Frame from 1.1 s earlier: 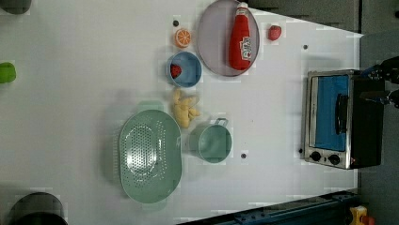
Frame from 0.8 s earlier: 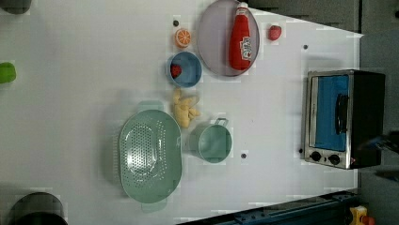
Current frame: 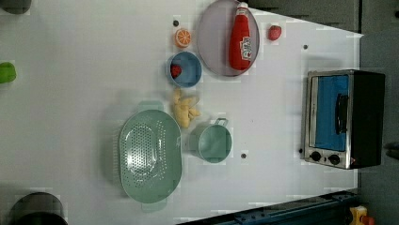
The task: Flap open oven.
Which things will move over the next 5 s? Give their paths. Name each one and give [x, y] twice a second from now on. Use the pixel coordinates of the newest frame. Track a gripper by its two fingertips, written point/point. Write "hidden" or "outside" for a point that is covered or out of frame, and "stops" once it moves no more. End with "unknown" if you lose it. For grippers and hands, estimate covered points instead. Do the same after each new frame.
blue oven door with black handle: [331, 113] [331, 113] [331, 113] [331, 113] [331, 113] [331, 113] [328, 113] [319, 113] [306, 112] [298, 111] [298, 111]
black robot gripper: [383, 147]/[386, 154] [371, 133]/[375, 139] [364, 123]/[368, 126] [356, 112]/[361, 115] [345, 115]/[349, 117] [341, 115]/[345, 117] [333, 115]/[336, 117] [313, 114]/[315, 116] [294, 115]/[293, 117] [282, 112]/[281, 114] [300, 104]/[303, 107]

